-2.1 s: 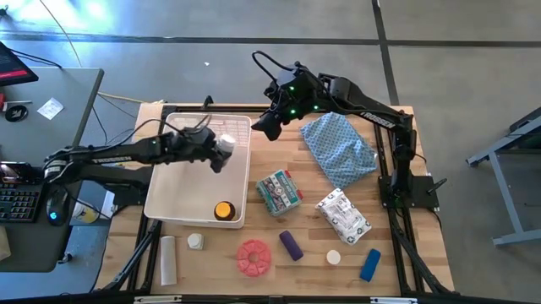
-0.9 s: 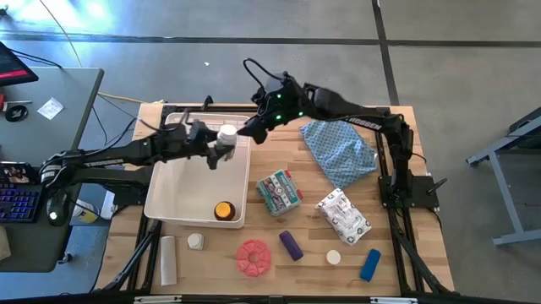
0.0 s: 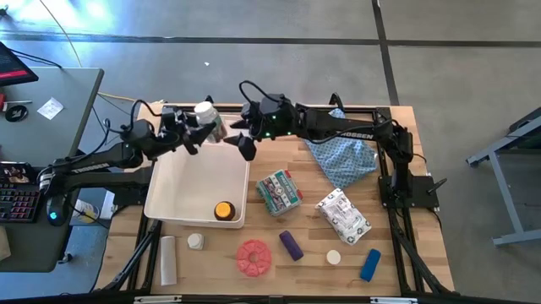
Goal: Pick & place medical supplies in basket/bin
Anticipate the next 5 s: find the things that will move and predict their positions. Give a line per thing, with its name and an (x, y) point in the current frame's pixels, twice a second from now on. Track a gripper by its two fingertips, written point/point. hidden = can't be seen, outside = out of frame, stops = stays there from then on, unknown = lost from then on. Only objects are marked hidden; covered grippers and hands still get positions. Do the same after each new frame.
clear bottle with white cap and green label: (211, 122) (212, 114) (217, 113) (220, 115) (223, 120) (226, 127) (230, 135) (231, 137) (230, 137) (226, 136) (217, 131)
robot's left gripper: (211, 113)/(215, 123) (212, 106)/(215, 113) (223, 107)/(224, 113) (222, 106)/(223, 112) (224, 110)/(223, 117) (224, 122)/(226, 132) (223, 121)/(225, 130) (223, 126)/(226, 132) (222, 127)/(225, 133) (215, 123)/(217, 130) (202, 115)/(205, 122)
robot's right gripper: (225, 138)/(230, 125) (219, 131)/(226, 114) (219, 125)/(229, 109) (221, 125)/(229, 113) (224, 126)/(231, 112) (233, 141)/(237, 125) (235, 145)/(239, 129) (236, 147)/(239, 131) (236, 147)/(240, 130) (235, 148)/(239, 131) (246, 159)/(250, 143)

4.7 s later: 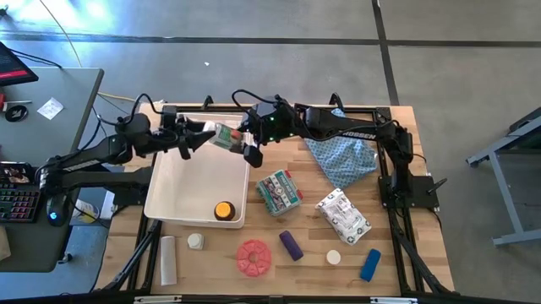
clear bottle with white cap and green label: (224, 136) (213, 128) (218, 165) (225, 182) (229, 192) (228, 193) (228, 193) (229, 194) (233, 199) stops
robot's left gripper: (211, 122)/(213, 130) (202, 119)/(205, 127) (216, 152)/(219, 162) (232, 173)/(231, 186) (235, 181)/(234, 197) (235, 185)/(234, 199) (231, 180)/(230, 194) (217, 170)/(218, 184) (221, 179)/(225, 191) (222, 183)/(224, 195) (215, 196)/(215, 208)
robot's right gripper: (235, 149)/(239, 132) (250, 165)/(253, 150) (257, 139)/(263, 123) (266, 130)/(272, 114) stops

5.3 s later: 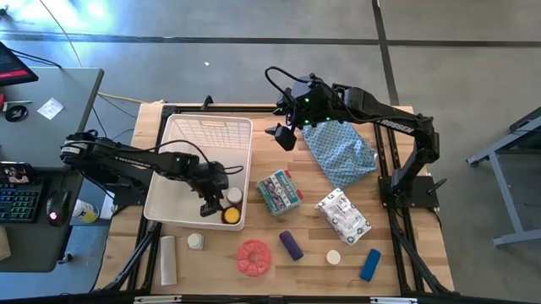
teal box with red tab: (279, 193) (279, 193) (279, 193) (279, 193) (279, 193) (279, 193) (279, 193) (279, 193) (281, 193) (286, 180) (284, 171)
robot's left gripper: (223, 199)/(223, 211) (222, 199)/(222, 210) (214, 193)/(215, 205) (216, 176)/(217, 190) (221, 153)/(225, 167) (221, 142)/(226, 157) (220, 142)/(225, 157) (220, 142)/(225, 157) (220, 141)/(225, 156) (224, 141)/(230, 155) (238, 142)/(245, 142)
robot's right gripper: (267, 131)/(273, 115) (267, 130)/(274, 114) (281, 133)/(291, 119) (292, 151)/(300, 140) (295, 161)/(300, 154) (292, 179)/(297, 175) (292, 183)/(297, 178) (293, 184)/(297, 179) (292, 179)/(293, 178) (299, 166)/(299, 166) (298, 157)/(298, 157)

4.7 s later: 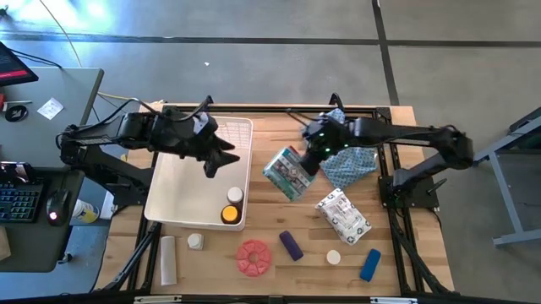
teal box with red tab: (288, 173) (281, 170) (277, 167) (277, 166) (277, 165) (275, 164) (260, 160) (232, 154) (196, 152) (195, 167) (197, 178)
robot's left gripper: (235, 147)/(240, 157) (244, 148)/(252, 146) (253, 164)/(261, 162) (252, 162)/(265, 160) (264, 161)/(274, 160) (266, 160)/(272, 160) (255, 152)/(258, 153) (221, 142)/(223, 144) (187, 146)/(192, 151) (187, 152)/(190, 161) (193, 169)/(193, 176)
robot's right gripper: (301, 159)/(301, 159) (291, 152)/(291, 152) (287, 149)/(287, 149) (287, 151)/(287, 151) (287, 146)/(287, 146) (288, 144)/(288, 143) (288, 144)/(291, 136) (302, 138)/(306, 129) (299, 131)/(304, 123) (295, 131)/(299, 123) (295, 132)/(299, 124)

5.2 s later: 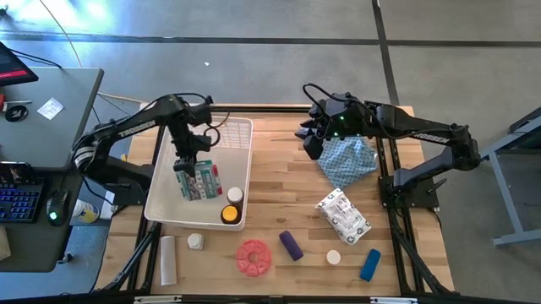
brown bottle with orange cap: (230, 215) (230, 215) (230, 215) (232, 215) (233, 215) (233, 215) (233, 215) (233, 215) (238, 215) stops
teal box with red tab: (199, 181) (203, 192) (206, 198) (208, 196) (210, 194) (211, 191) (210, 189) (210, 186) (215, 191) (217, 193) (219, 193)
robot's left gripper: (196, 170)/(194, 177) (199, 182)/(195, 190) (208, 186)/(203, 195) (213, 181)/(208, 194) (212, 175)/(207, 191) (205, 179)/(202, 189) (202, 171)/(198, 184) (205, 166)/(201, 182) (214, 173)/(212, 185) (217, 173)/(214, 185) (219, 174)/(216, 186)
robot's right gripper: (295, 134)/(300, 126) (298, 137)/(302, 129) (298, 137)/(302, 129) (298, 137)/(302, 129) (298, 137)/(302, 129) (297, 137)/(302, 129) (297, 137)/(302, 130) (297, 139)/(301, 132) (297, 139)/(302, 131) (297, 139)/(302, 131) (284, 133)/(289, 128)

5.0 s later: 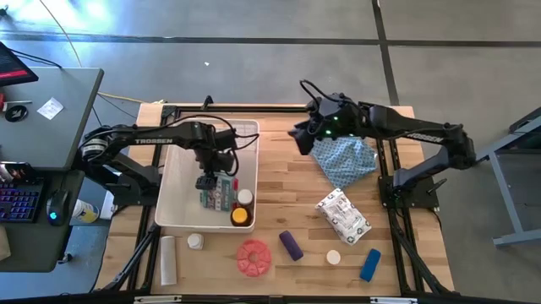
small white square bottle: (195, 241) (195, 241) (195, 242) (195, 242) (195, 245) (196, 248) (196, 249) (196, 250) stops
robot's left gripper: (219, 174)/(216, 186) (219, 174)/(215, 186) (220, 175)/(216, 187) (217, 180)/(213, 191) (215, 184)/(213, 195) (215, 184)/(214, 195) (215, 180)/(215, 191) (215, 180)/(215, 192) (215, 176)/(215, 191) (212, 170)/(212, 187) (213, 149)/(213, 165)
robot's right gripper: (287, 133)/(292, 128) (261, 155)/(265, 152) (254, 152)/(259, 149) (255, 148)/(255, 148) (255, 149)/(255, 149) (255, 151)/(255, 151) stops

